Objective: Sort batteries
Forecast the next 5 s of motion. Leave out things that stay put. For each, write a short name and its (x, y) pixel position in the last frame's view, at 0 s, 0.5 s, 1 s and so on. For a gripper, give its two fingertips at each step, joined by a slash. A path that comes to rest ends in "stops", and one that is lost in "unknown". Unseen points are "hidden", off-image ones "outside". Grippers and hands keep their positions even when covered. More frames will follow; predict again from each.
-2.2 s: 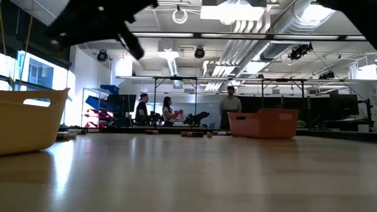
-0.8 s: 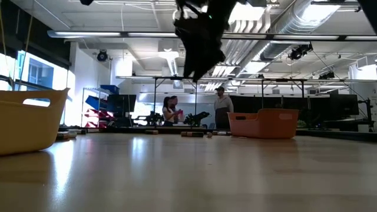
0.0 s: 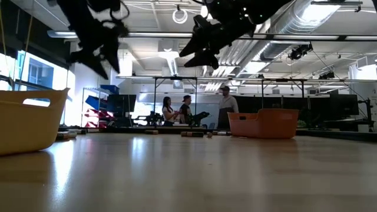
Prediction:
black and copper battery: (77, 131) (77, 131) (77, 131) (77, 131) (78, 131) (86, 123) (104, 105) (99, 53) (6, 56) hidden hidden
robot's left gripper: (108, 80)/(118, 75) (81, 116)/(88, 116) (77, 112)/(80, 115) (79, 127)/(79, 128) (77, 133)/(76, 133) (85, 127)/(85, 127) (106, 103)/(106, 103) (101, 53)/(102, 51) (2, 58)/outside outside (79, 47)/(80, 34)
robot's right gripper: (180, 55)/(184, 65) (181, 55)/(186, 65) (184, 60)/(188, 69) (186, 63)/(190, 71) (185, 62)/(190, 71) (183, 59)/(188, 69) (183, 59)/(188, 69) (186, 62)/(190, 70) (184, 56)/(188, 66) (179, 49)/(184, 62) (184, 31)/(188, 44)

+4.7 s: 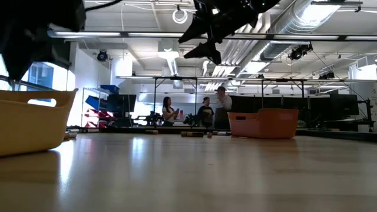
black and copper battery: (68, 135) (68, 135) (68, 135) (68, 135) (68, 135) (96, 76) hidden hidden hidden hidden hidden
robot's left gripper: (16, 77)/outside (72, 76)/(77, 74) (72, 118)/(77, 122) (67, 134)/(73, 138) (71, 136)/(71, 136) (104, 76)/(104, 74) outside outside (74, 39)/(75, 20) (118, 47)/(126, 34) (136, 61)/(143, 51)
robot's right gripper: (180, 41)/(184, 55) (187, 32)/(189, 45) (191, 38)/(193, 50) (191, 38)/(194, 50) (191, 38)/(194, 50) (191, 38)/(194, 51) (191, 38)/(194, 51) (190, 41)/(195, 54) (210, 117)/(222, 120) (208, 129)/(220, 131) (208, 142)/(219, 143)

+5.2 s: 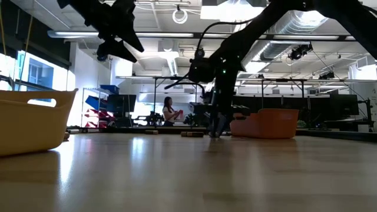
black and copper battery: (213, 135) (220, 95) (253, 114) hidden hidden hidden hidden hidden hidden hidden hidden
robot's left gripper: (136, 61)/(143, 51) (135, 51)/(141, 41) (137, 52)/(143, 42) (152, 79)/(159, 71) (149, 50)/(154, 39) (136, 39)/(141, 28) (135, 41)/(139, 29) (135, 41)/(139, 29) (135, 41)/(140, 29) (134, 35)/(138, 22) (133, 35)/(137, 22)
robot's right gripper: (218, 144)/(220, 144) (222, 96)/(223, 97) (255, 116)/(259, 116) (238, 95)/(249, 99) (197, 96)/(207, 105) (190, 121)/(198, 124) (195, 132)/(200, 132) (197, 133)/(201, 133) (193, 141)/(198, 140) (192, 108)/(193, 108) (231, 87)/(231, 87)

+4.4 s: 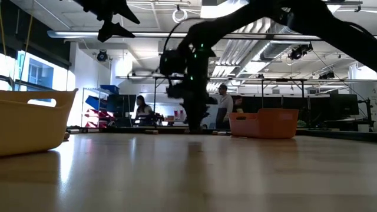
robot's left gripper: (135, 37)/(139, 24) (133, 35)/(137, 22) (131, 38)/(136, 27) (125, 67)/(134, 61) (97, 106)/(107, 107) (100, 117)/(100, 117) (99, 117)/(99, 117) (99, 113)/(99, 113) (99, 121)/(100, 121) (98, 121)/(105, 122) (98, 123)/(105, 125)
robot's right gripper: (193, 128)/(194, 128) (226, 85)/(226, 85) (258, 112)/(259, 112) (255, 113)/(263, 113) (237, 96)/(246, 99) (234, 94)/(243, 97) (231, 93)/(239, 96) (229, 92)/(237, 96) (226, 87)/(233, 93) stops

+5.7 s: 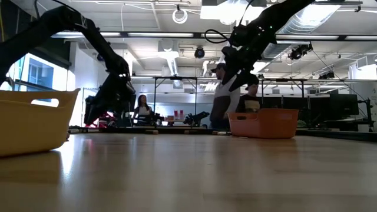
black and silver battery: (93, 130) (93, 130) (93, 130) (93, 130) (95, 128) (103, 111) (130, 68) (108, 36) hidden hidden hidden
robot's left gripper: (85, 123)/(88, 124) (93, 128)/(96, 130) (93, 128)/(97, 130) (89, 132)/(92, 135) (92, 133)/(92, 133) (97, 114)/(98, 115) (132, 72)/(132, 71) (108, 42)/(109, 40) (5, 39)/(1, 29) (8, 44)/(8, 24) (100, 79)/(107, 73)
robot's right gripper: (223, 84)/(229, 91) (221, 83)/(227, 90) (221, 83)/(227, 90) (221, 84)/(228, 90) (221, 83)/(228, 90) (221, 84)/(228, 90) (221, 84)/(227, 90) (222, 66)/(226, 74) (224, 61)/(226, 71) (225, 60)/(227, 70) (215, 56)/(218, 66)

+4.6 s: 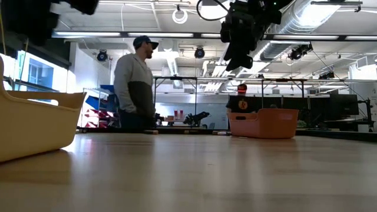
orange plastic basket: (263, 124) (263, 124) (263, 124) (263, 124) (263, 124) (263, 124) (263, 124) (263, 124) (261, 124) (245, 123) (222, 123)
black and copper battery: hidden hidden hidden hidden hidden hidden (82, 137) (98, 137) (116, 138) (133, 138) (143, 138)
dark battery: hidden hidden hidden hidden hidden hidden hidden (132, 79) (192, 72) (215, 67) (211, 74)
robot's left gripper: (43, 45)/(47, 25) (107, 84)/(114, 80) (110, 91)/(117, 87) (85, 90)/(94, 88) (50, 112)/(61, 112) (45, 138)/(52, 139) (65, 127)/(66, 127) (131, 81)/(132, 80) (200, 73)/(201, 72) (216, 68)/(217, 67) (203, 86)/(204, 85)
robot's right gripper: (225, 60)/(227, 70) (210, 56)/(214, 65) (192, 74)/(199, 83) (182, 67)/(185, 78) (187, 68)/(188, 80) (184, 64)/(187, 77) (214, 85)/(222, 89) (258, 100)/(259, 100) (282, 118)/(282, 118) (265, 128)/(265, 128) (250, 114)/(250, 114)

